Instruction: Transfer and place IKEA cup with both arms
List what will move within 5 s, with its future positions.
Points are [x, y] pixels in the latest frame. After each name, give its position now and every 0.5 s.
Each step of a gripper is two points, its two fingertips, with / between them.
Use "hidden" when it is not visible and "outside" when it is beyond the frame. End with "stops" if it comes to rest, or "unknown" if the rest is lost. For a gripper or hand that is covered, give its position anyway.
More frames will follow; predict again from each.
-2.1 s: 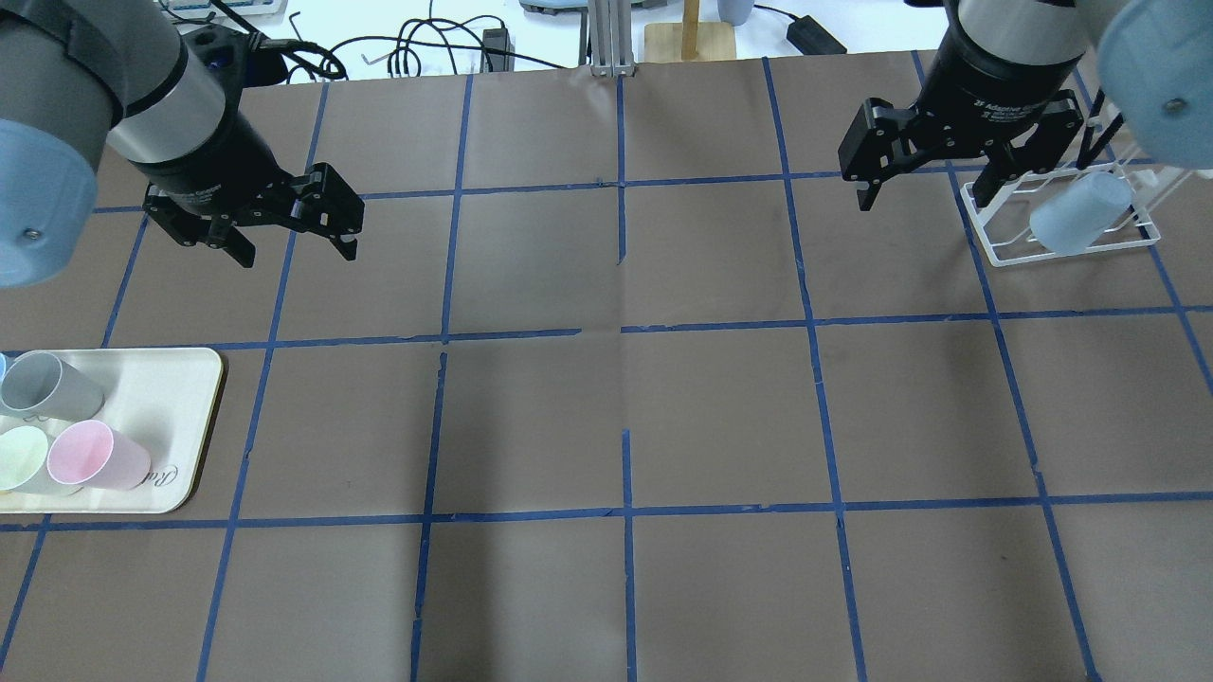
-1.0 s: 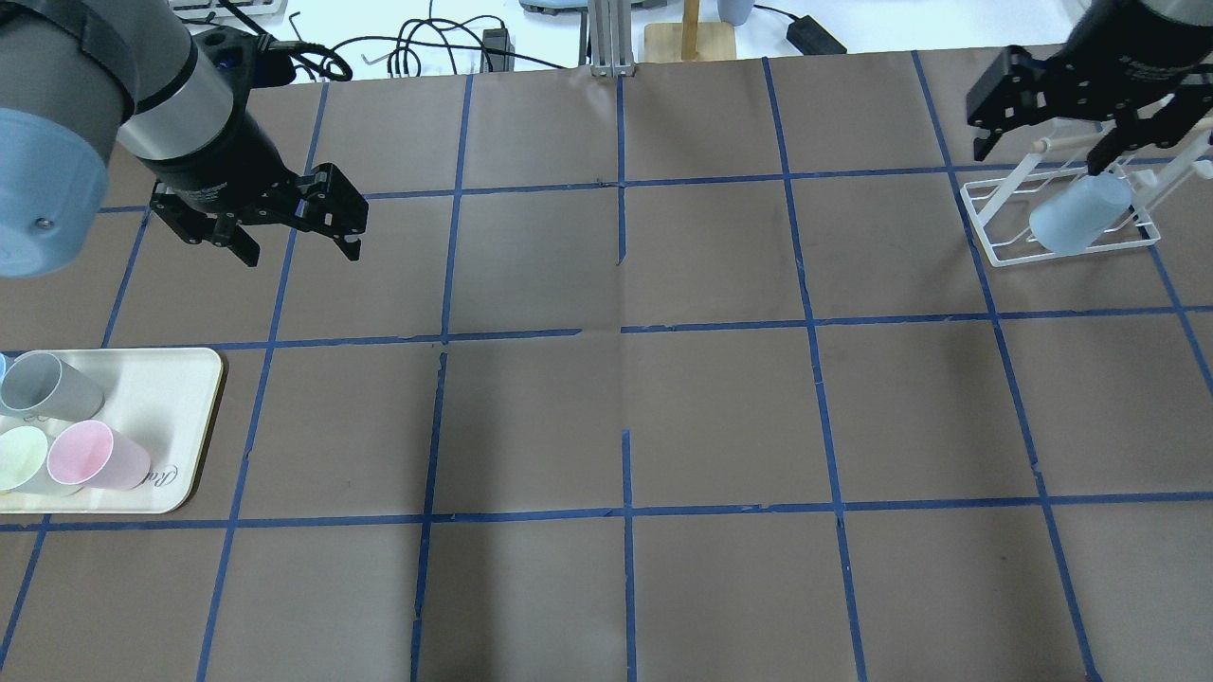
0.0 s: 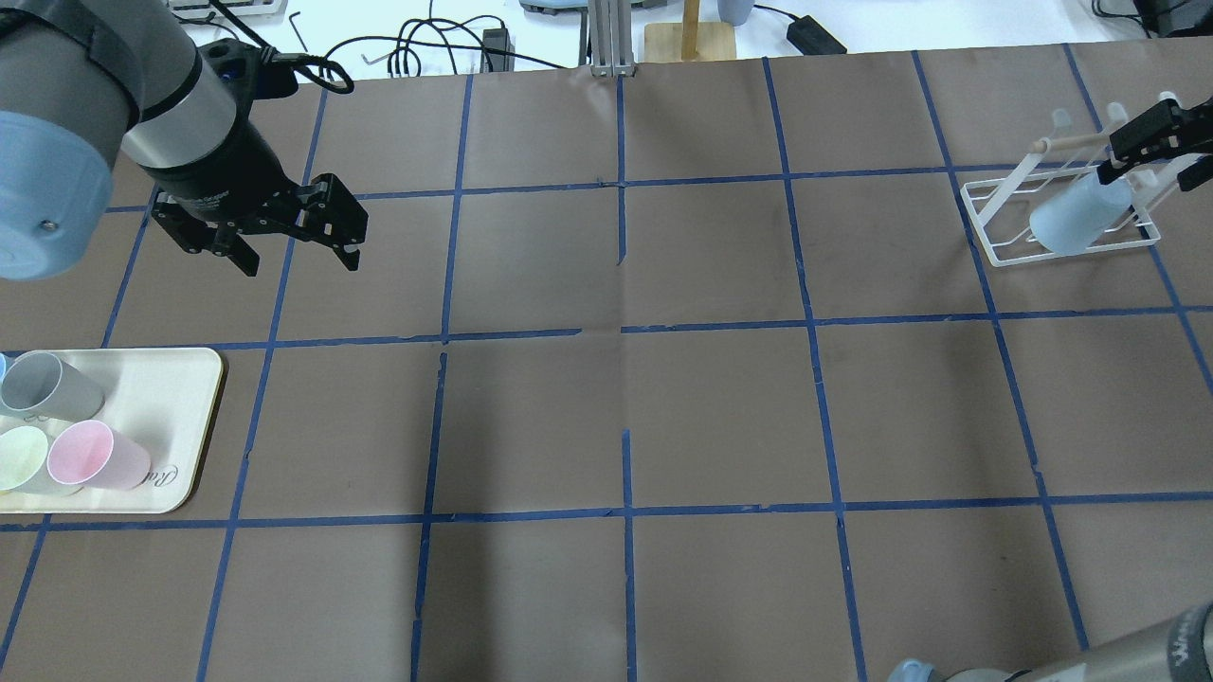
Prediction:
robot's left gripper: [260, 267]/[351, 261] [253, 262]/[346, 256] [253, 262]/[345, 255] [254, 271]/[346, 265] [253, 267]/[344, 261] [256, 274]/[347, 268] [257, 271]/[348, 265] [293, 258]/[379, 246] [366, 246]/[441, 220] [435, 245]/[498, 202] [485, 251]/[521, 184]
robot's right gripper: [1142, 173]/outside [1133, 188]/[1206, 188] [1136, 195]/[1206, 194] [1127, 198]/[1197, 198] [1119, 203]/[1188, 205] [1117, 204]/[1183, 206] [1107, 200]/[1177, 205] [1099, 195]/[1172, 200] [1099, 196]/[1173, 199] [1105, 201]/[1163, 202] [1114, 195]/[1167, 196]

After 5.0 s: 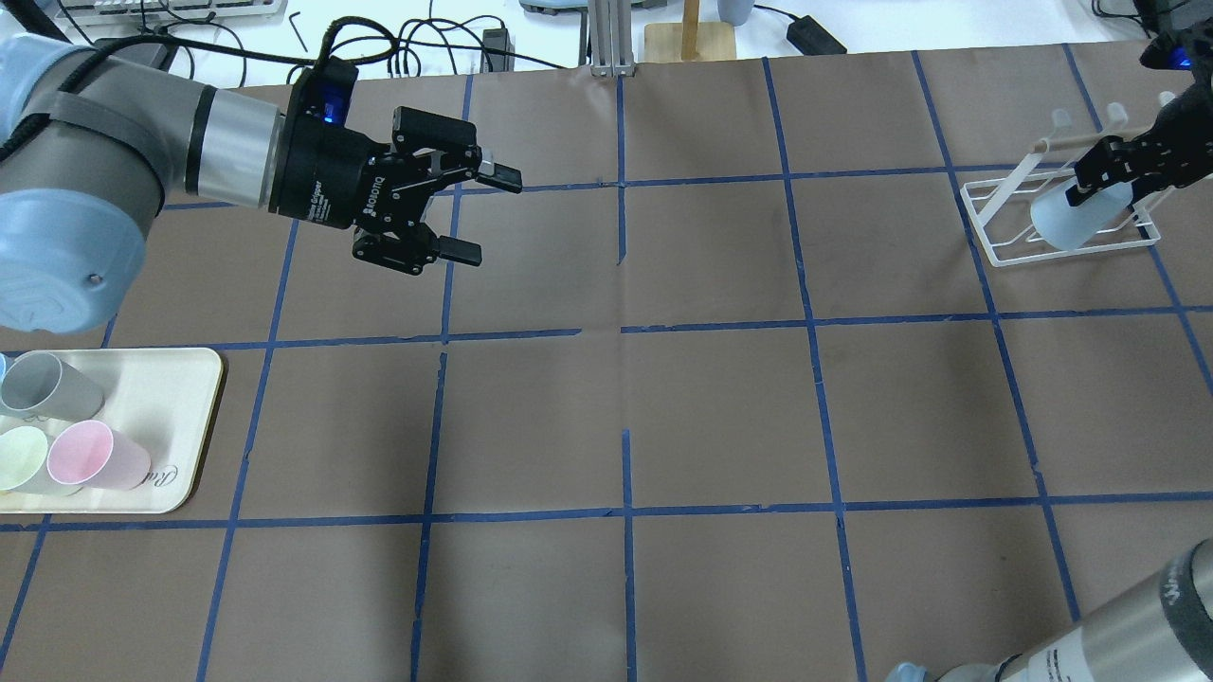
light blue cup: [1080, 208] [1116, 193] [1099, 145] [1040, 80] [914, 65] [757, 73] [658, 98] [617, 145] [600, 130] [610, 158] [613, 171]
robot's left gripper: [485, 251]/[521, 184] [515, 217]/[530, 131] [535, 208]/[549, 119] [559, 183]/[566, 92] [565, 181]/[568, 89] [563, 171]/[561, 77] [562, 166]/[557, 75] [566, 144]/[554, 48] [579, 152]/[566, 56] [625, 156]/[613, 60] [632, 144]/[625, 69]
robot's right gripper: [1114, 195]/[1167, 196] [1148, 177]/[1208, 175] [1203, 138]/outside [1134, 60]/[1196, 61] [861, 23]/[906, 26] [749, 57]/[782, 58] [662, 95]/[694, 96] [627, 140]/[658, 140] [610, 123]/[640, 127] [603, 127]/[634, 130] [608, 128]/[650, 134]

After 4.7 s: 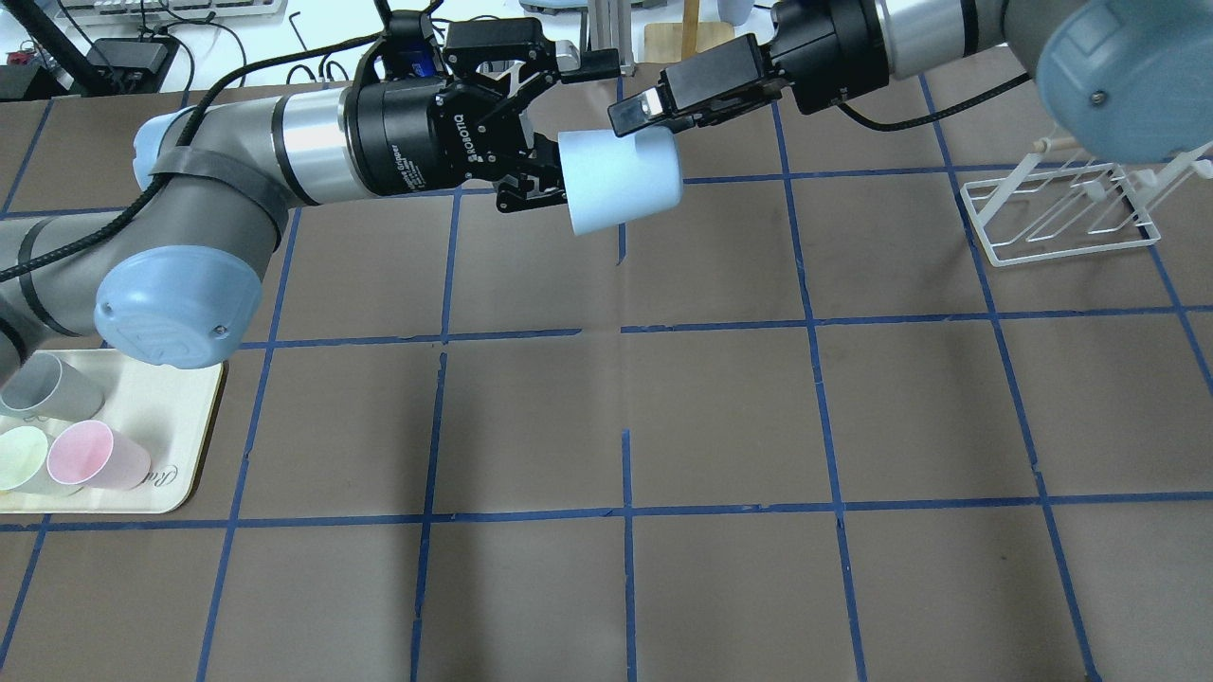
light blue cup: [620, 178] [608, 165] [596, 152] [586, 133] [532, 158] [458, 204] [363, 245] [242, 282] [120, 318] [111, 335] [109, 350]
robot's left gripper: [628, 153]/[618, 62] [635, 130]/[631, 83] [605, 116]/[599, 75] [592, 106]/[586, 74] [567, 118]/[567, 115] [493, 182]/[495, 179] [384, 234]/[386, 232] [220, 306]/[223, 306] [149, 326]/[151, 326] [141, 333]/[143, 333] [134, 350]/[136, 351]
robot's right gripper: [606, 127]/[645, 132] [608, 128]/[650, 134] [625, 133]/[666, 139] [707, 153]/[750, 153] [820, 197]/[871, 182] [942, 209]/[1023, 182] [882, 198]/[988, 188] [861, 186]/[970, 191] stops

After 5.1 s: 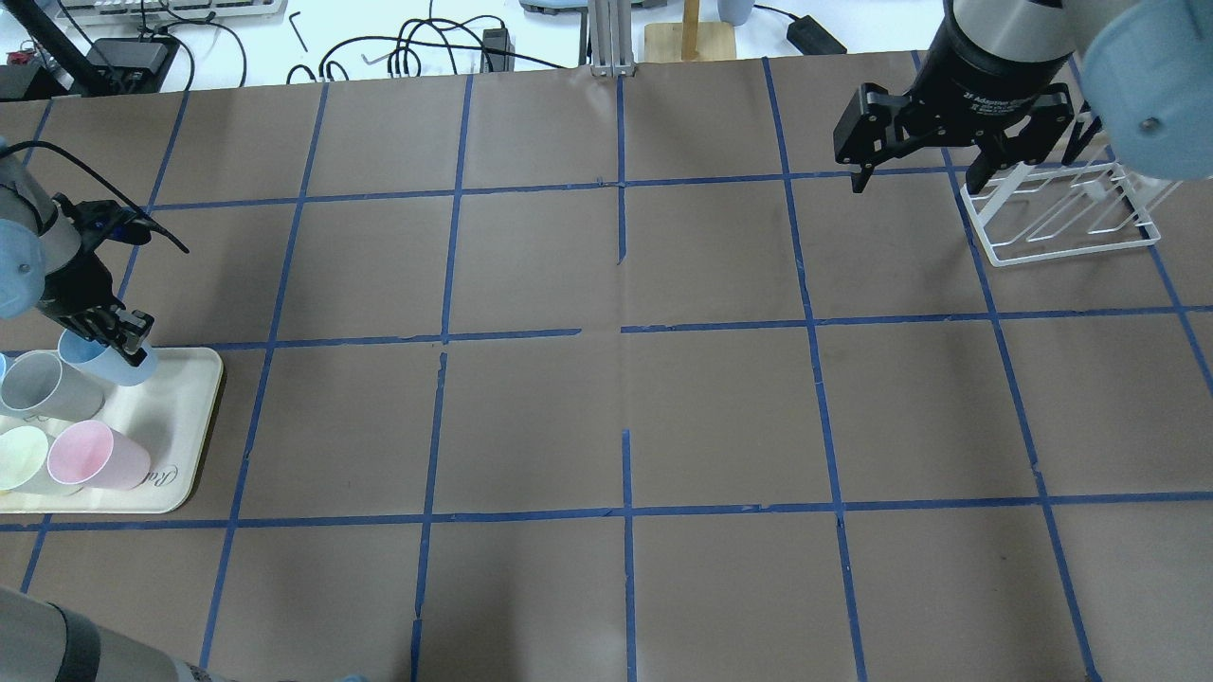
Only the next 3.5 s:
light blue cup: [108, 354] [120, 371] [133, 382] stops
robot's left gripper: [135, 357]/[137, 357] [143, 373]/[145, 374] [116, 373]/[151, 384] [66, 324]/[130, 339] [109, 240]/[192, 246] [262, 234]/[351, 230] [300, 280]/[395, 276] [279, 302]/[375, 303]
robot's right gripper: [866, 184]/[975, 186] [865, 185]/[974, 187] [863, 193]/[971, 196] [863, 204]/[970, 207] [862, 216]/[969, 219] [862, 214]/[968, 217] [862, 210]/[969, 213] [850, 177]/[958, 180]

